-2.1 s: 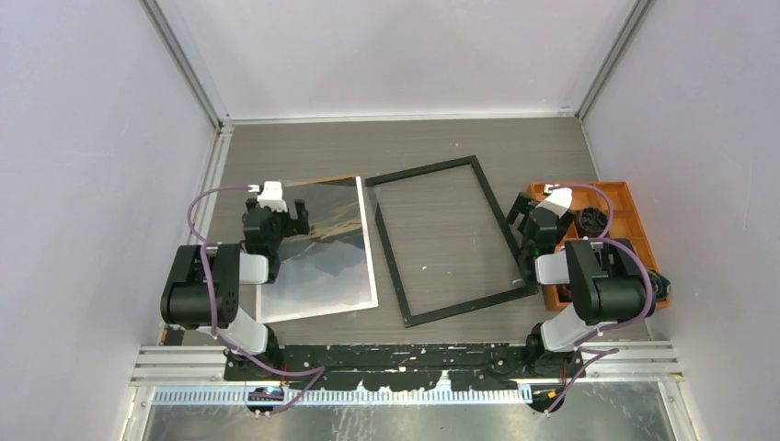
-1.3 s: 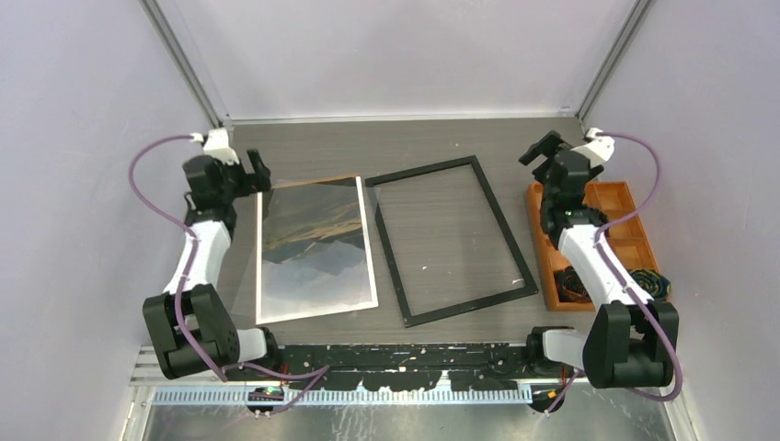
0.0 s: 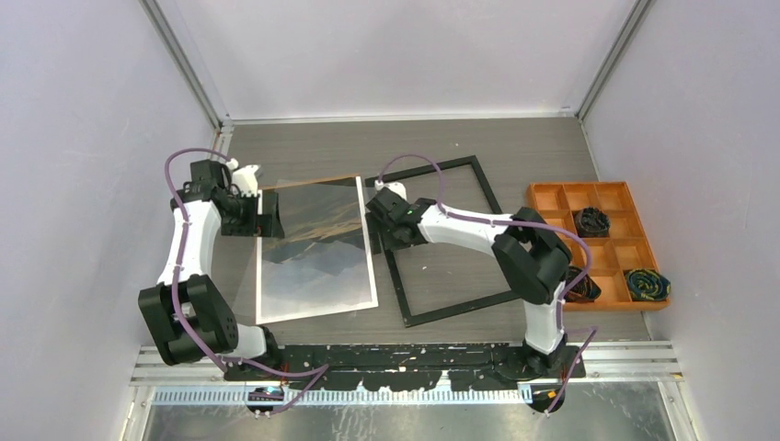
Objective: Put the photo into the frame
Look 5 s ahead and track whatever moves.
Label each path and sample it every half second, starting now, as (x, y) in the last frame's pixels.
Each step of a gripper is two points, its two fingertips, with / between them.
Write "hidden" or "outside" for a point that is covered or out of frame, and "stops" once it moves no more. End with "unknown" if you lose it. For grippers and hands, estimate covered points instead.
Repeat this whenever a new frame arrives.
wooden picture frame with black front: (446, 238) (446, 238) (448, 236) (428, 225) (410, 209) (389, 200) (364, 196) (362, 203) (381, 206) (401, 209) (420, 213)
clear glazing sheet: (311, 244) (311, 244) (311, 244) (304, 240) (294, 236) (288, 235) stops
robot's left gripper: (252, 234)/(283, 234) (251, 237)/(282, 238) (251, 237)/(282, 239) (250, 237)/(282, 239) (251, 240)/(282, 243) (251, 243)/(282, 246) (256, 234)/(287, 238) (269, 210)/(301, 218) (319, 177)/(350, 194) (364, 184)/(393, 206) (356, 185)/(385, 207)
robot's right gripper: (379, 249)/(408, 242) (384, 251)/(399, 247) (390, 249)/(397, 247) (371, 233)/(378, 231) (355, 204)/(363, 203) (340, 184)/(348, 187) (346, 142)/(349, 149) (346, 161)/(348, 167) (370, 169)/(373, 177) (393, 169)/(404, 182) (422, 175)/(431, 179)

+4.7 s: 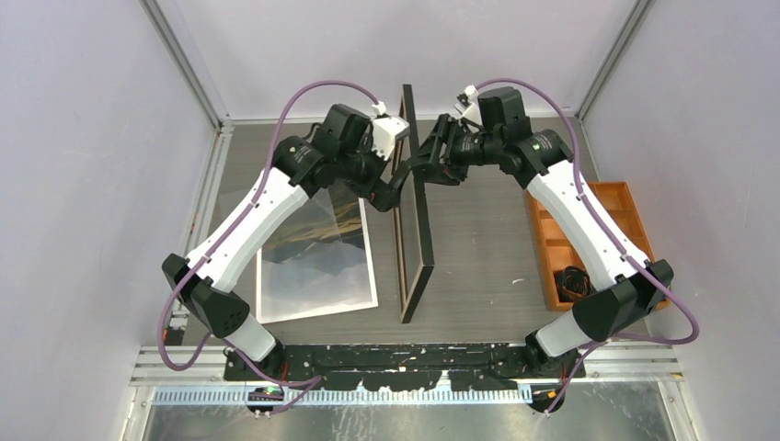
wooden picture frame with black front: (412, 211) (428, 215) (429, 226) (413, 232) (414, 236) (411, 238) (413, 238) (414, 238) (416, 239) (416, 239) (426, 239)
landscape photo: (313, 247) (313, 247) (311, 247) (299, 245) (296, 244) stops
clear glazing sheet: (285, 234) (285, 234) (284, 234) (274, 232) (270, 231) stops
robot's left gripper: (370, 178)/(399, 201) (328, 200)/(357, 219) (325, 206)/(354, 224) (301, 211)/(330, 226) (280, 217)/(310, 230) (273, 216)/(304, 229) (249, 212)/(282, 221) (186, 232)/(224, 233) (162, 249)/(200, 250) (150, 259)/(188, 259) (150, 270)/(187, 270)
robot's right gripper: (405, 167)/(417, 177) (438, 177)/(448, 180) (469, 206)/(480, 207) (468, 224)/(477, 224) (474, 237)/(482, 235) (472, 241)/(481, 239) (460, 223)/(492, 219) (332, 201)/(367, 196) (324, 235)/(353, 233) (321, 235)/(346, 234) (332, 235)/(357, 234)

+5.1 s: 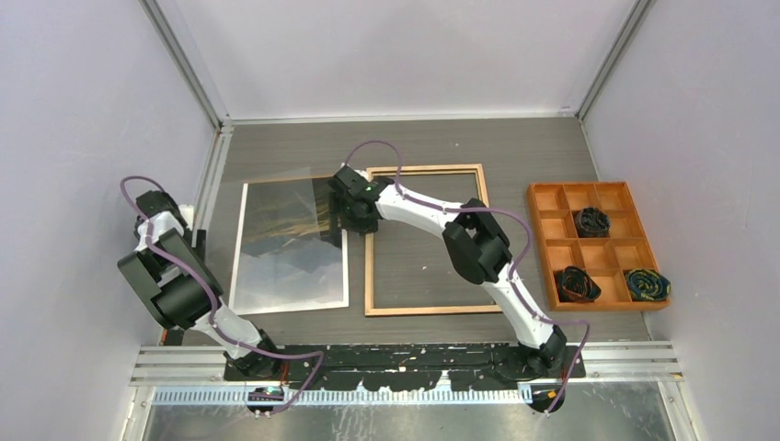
clear glazing sheet: (267, 231) (267, 231) (267, 231) (267, 231) (267, 231) (269, 230) (279, 226) (286, 224) (291, 225) stops
robot's left gripper: (157, 272)/(193, 272) (170, 270)/(203, 272) (173, 267)/(205, 272) (176, 266)/(205, 272) (179, 266)/(206, 272) (188, 264)/(214, 270) (204, 255)/(229, 263) (214, 252)/(238, 261) stops
robot's right gripper: (335, 233)/(361, 233) (318, 228)/(346, 230) (303, 227)/(330, 230) (294, 226)/(320, 232) (281, 226)/(302, 239) (303, 216)/(329, 224) (330, 219)/(359, 223) (331, 220)/(358, 223) (333, 233)/(360, 235) (335, 249)/(362, 250) (331, 250)/(356, 255)

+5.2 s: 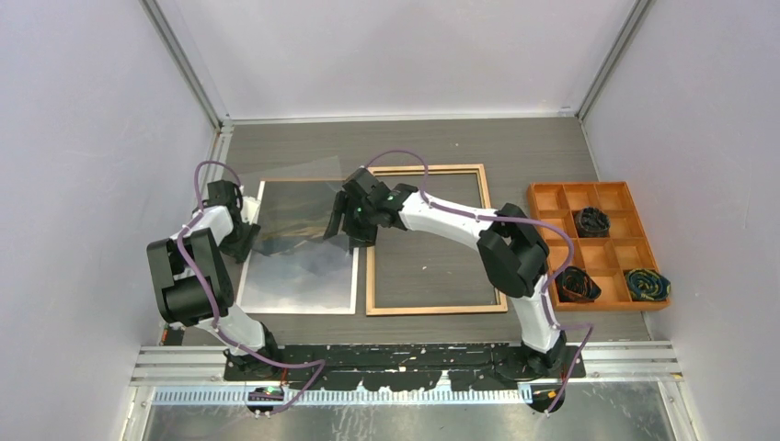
wooden picture frame with black front: (430, 239) (430, 239) (430, 239) (430, 239) (429, 238) (427, 238) (428, 238) (431, 238) (430, 237) (422, 236) (414, 234)
landscape photo: (303, 246) (304, 246) (305, 246) (306, 246) (305, 246) (305, 246) (305, 246) (303, 246) (293, 245) (285, 245) (277, 245)
clear glazing sheet: (294, 224) (294, 220) (321, 210) (403, 219) (427, 226) (427, 226) (430, 227) (434, 228) (433, 229) (424, 229) (416, 229)
robot's left gripper: (216, 252)/(239, 261) (216, 252)/(239, 261) (211, 240)/(238, 248) (250, 218)/(275, 232) (304, 214)/(324, 233) (326, 217)/(345, 236) (337, 220)/(355, 238) (346, 218)/(364, 236) (323, 218)/(341, 237) (326, 216)/(346, 233) (321, 213)/(341, 230)
robot's right gripper: (325, 239)/(348, 246) (315, 232)/(332, 244) (350, 224)/(350, 224) (453, 244)/(453, 244) (475, 260)/(475, 260) (467, 260)/(467, 260) (474, 255)/(474, 255) (479, 257)/(479, 257) (471, 257)/(471, 257) (452, 252)/(455, 253) (443, 244)/(470, 257)

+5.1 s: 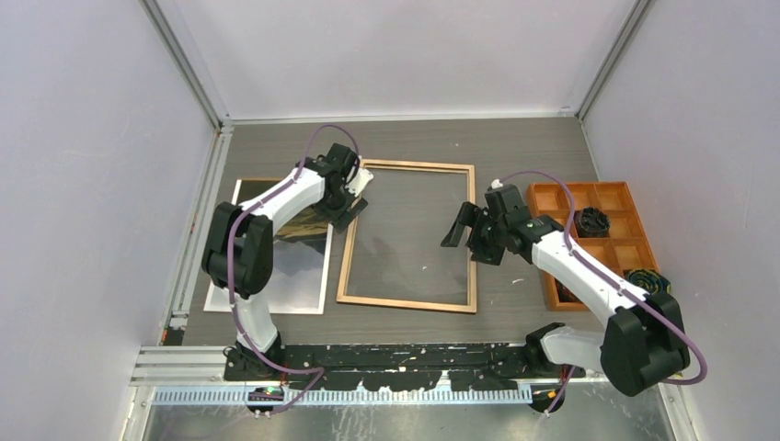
clear glazing sheet: (414, 229) (410, 228) (406, 227) (403, 227) (403, 225) (399, 217) (396, 208) (394, 202) (394, 205) (395, 217) (397, 220)
robot's left gripper: (321, 213)/(341, 230) (320, 213)/(339, 230) (318, 216)/(337, 233) (316, 218)/(335, 235) (311, 212)/(331, 227) (310, 216)/(329, 229) (302, 211)/(322, 222) (292, 210)/(313, 219) (291, 214)/(312, 223) stops
robot's right gripper: (443, 244)/(470, 257) (445, 235)/(465, 251) (442, 225)/(451, 241) (438, 217)/(447, 231) (438, 211)/(445, 220) (438, 209)/(438, 209) (436, 192)/(436, 192) (429, 182)/(429, 182) (427, 193)/(427, 193) (428, 201)/(428, 201) (435, 209)/(435, 209)

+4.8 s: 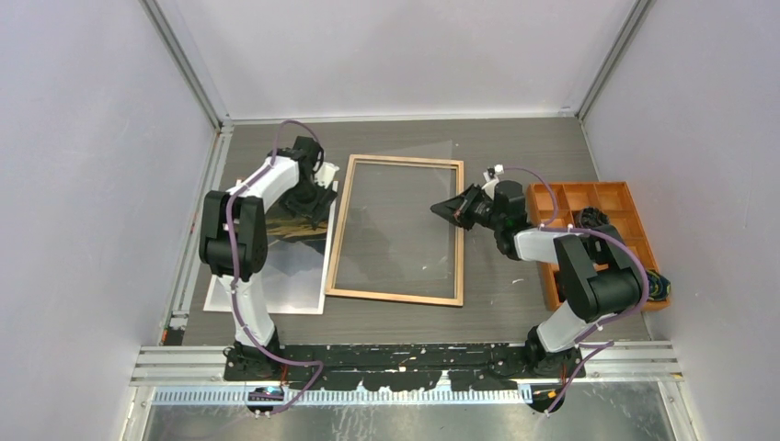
robot's left gripper: (295, 216)/(316, 227) (298, 216)/(318, 227) (300, 216)/(319, 228) (302, 216)/(321, 228) (307, 219)/(326, 232) (312, 220)/(330, 233) stops
robot's right gripper: (433, 207)/(433, 208) (438, 211)/(438, 211) (441, 214)/(441, 214) (441, 217)/(441, 217) (441, 216)/(441, 216) (440, 214)/(440, 214) (440, 214)/(440, 214) (441, 221)/(441, 221) (442, 221)/(442, 221) (434, 210)/(434, 210) (427, 200)/(427, 200)

